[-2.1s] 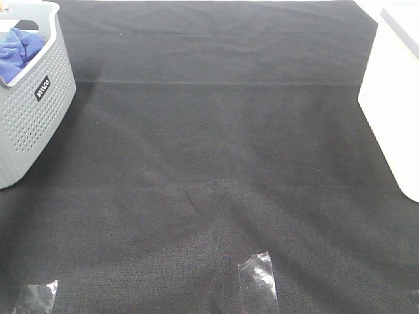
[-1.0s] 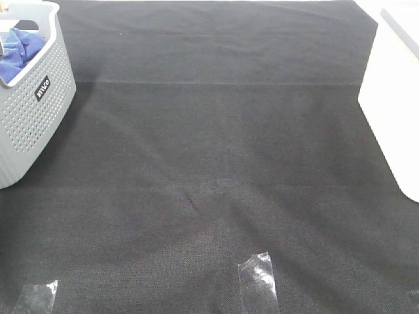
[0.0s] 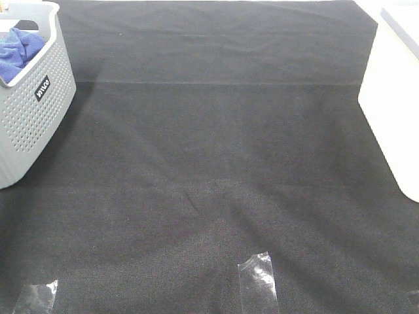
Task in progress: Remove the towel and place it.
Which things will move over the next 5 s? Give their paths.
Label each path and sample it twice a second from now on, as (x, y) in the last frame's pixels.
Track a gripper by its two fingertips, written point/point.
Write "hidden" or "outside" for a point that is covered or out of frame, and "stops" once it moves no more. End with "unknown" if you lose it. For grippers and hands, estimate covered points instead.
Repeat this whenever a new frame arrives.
blue towel: (14, 52) (14, 51) (17, 38) (57, 37) (97, 52) (116, 59) (121, 58) (125, 59) (126, 65) (139, 63) (189, 61)
right gripper: outside outside outside (352, 51)/(326, 86) (310, 40)/(291, 69) (255, 37)/(241, 61) (204, 43)/(194, 66) (192, 82)/(178, 102) (183, 99)/(183, 102) (226, 72)/(227, 76) (283, 26)/(285, 30)

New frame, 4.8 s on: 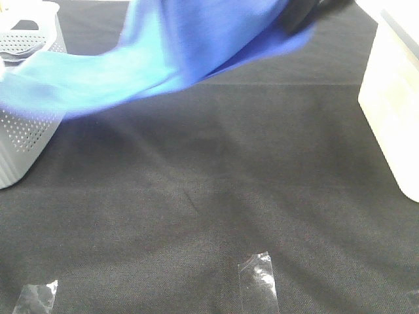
blue towel: (158, 55) (234, 70) (229, 64) (200, 60) (199, 54) (199, 47) (219, 47) (215, 44) (199, 49) (194, 61) (203, 99)
right gripper: (283, 26)/(285, 30) outside outside outside outside outside outside outside outside outside (403, 58)/(406, 64)

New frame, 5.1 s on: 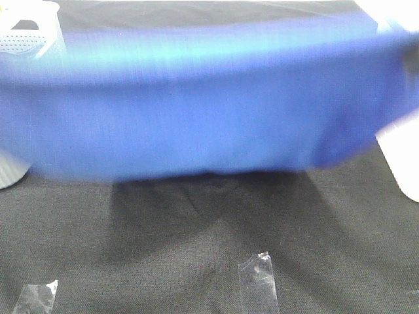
blue towel: (204, 105) (204, 186) (204, 220) (208, 224) stops
left gripper: outside outside (12, 310)/(16, 305) outside outside outside outside outside (41, 137)/(83, 139) (71, 116)/(110, 117) (102, 110)/(136, 109)
right gripper: (403, 58)/(406, 64) (401, 188)/(405, 196) (390, 289)/(395, 298) outside outside outside outside outside (287, 94)/(321, 102) (288, 81)/(316, 92) (283, 91)/(305, 102)

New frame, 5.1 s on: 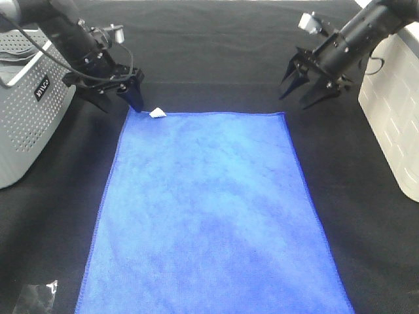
blue towel: (211, 225) (211, 225) (211, 225) (211, 225) (211, 225) (211, 225) (211, 225) (212, 223) (215, 207) (214, 199) (211, 193)
left gripper: (107, 112)/(140, 111) (108, 121)/(138, 121) (105, 123)/(134, 120) (111, 122)/(138, 117) (124, 123)/(154, 120) (140, 125)/(171, 125) (152, 129)/(158, 129) (154, 120)/(158, 120) (156, 89)/(159, 87) (155, 70)/(158, 68) (153, 56)/(156, 54)
right gripper: (280, 98)/(302, 108) (287, 114)/(318, 120) (286, 118)/(321, 124) (285, 117)/(320, 123) (264, 117)/(295, 120) (254, 120)/(283, 119) (267, 122)/(273, 122) (268, 117)/(271, 117) (270, 78)/(273, 79) (270, 62)/(274, 63) (270, 55)/(274, 56)

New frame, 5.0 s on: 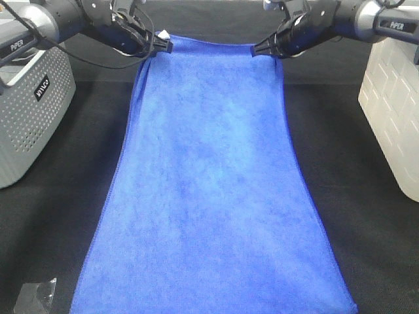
blue towel: (211, 193) (211, 201) (210, 209) stops
left gripper: (153, 56)/(156, 54) (155, 75)/(158, 73) (154, 84)/(158, 82) (154, 85)/(166, 87) (98, 29)/(136, 34) outside outside outside outside outside outside
right gripper: (270, 55)/(274, 56) (268, 68)/(271, 69) (263, 80)/(268, 81) (262, 76)/(271, 73) (292, 29)/(325, 28) outside outside outside outside outside outside

